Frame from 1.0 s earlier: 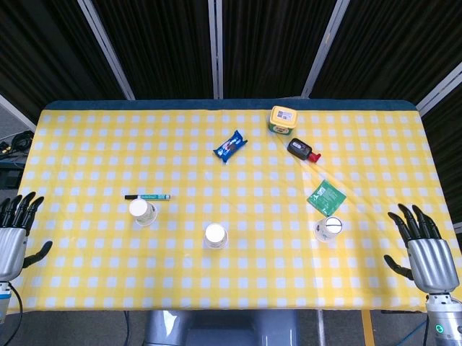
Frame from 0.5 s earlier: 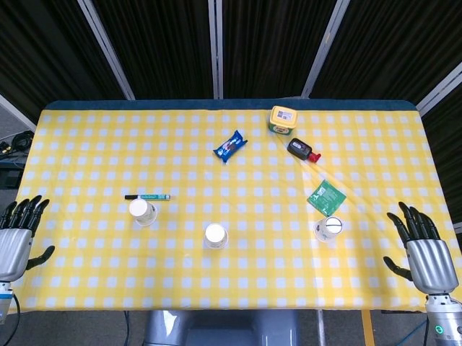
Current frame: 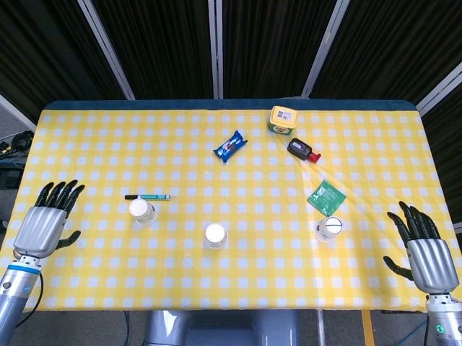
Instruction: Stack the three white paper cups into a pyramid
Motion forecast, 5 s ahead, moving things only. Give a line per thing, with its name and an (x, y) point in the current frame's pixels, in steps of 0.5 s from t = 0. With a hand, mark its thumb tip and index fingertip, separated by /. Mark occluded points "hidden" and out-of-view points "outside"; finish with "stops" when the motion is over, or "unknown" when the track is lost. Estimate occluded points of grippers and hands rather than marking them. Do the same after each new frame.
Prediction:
white paper cup: (143, 212) (143, 212) (143, 212) (154, 217) (182, 227) (199, 237) (200, 241) stops
white paper cup: (216, 236) (216, 236) (216, 236) (216, 236) (218, 236) (223, 239) stops
left robot hand: (79, 232)/(84, 186) (109, 224)/(120, 187) (131, 221)/(143, 190) (144, 222)/(154, 197) (172, 231)/(184, 208) (189, 241)/(202, 218) (186, 245)/(201, 219) (158, 242)/(175, 201) (111, 242)/(120, 198) (105, 245)/(113, 200) (106, 245)/(115, 201)
right robot hand: (384, 257)/(388, 213) (384, 257)/(389, 213) (385, 257)/(390, 212) (387, 256)/(393, 211) (388, 255)/(396, 210) (390, 254)/(398, 209) (388, 255)/(396, 209) (384, 260)/(388, 214) (364, 261)/(363, 218) (343, 246)/(340, 211) (336, 240)/(333, 212)

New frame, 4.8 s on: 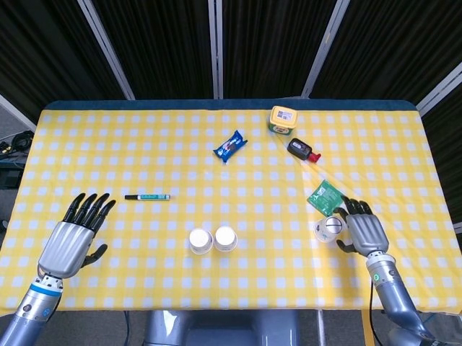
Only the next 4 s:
white paper cup with black line: (328, 228) (327, 230) (300, 218) (252, 223) (229, 230) (210, 237) (211, 240) (208, 234) (208, 234)
left robot hand: (106, 245)/(115, 201) (107, 245)/(115, 200) (105, 244)/(113, 199) (104, 243)/(111, 198) (103, 243)/(110, 198) (102, 243)/(110, 197) (103, 243)/(110, 197) (102, 243)/(109, 197) (99, 240)/(104, 194)
right robot hand: (338, 241)/(334, 210) (334, 238)/(331, 214) (308, 228)/(304, 204) (263, 232)/(255, 208) (239, 239)/(230, 215) (221, 246)/(211, 221) (220, 250)/(211, 225) (227, 246)/(214, 212) (282, 226)/(273, 185)

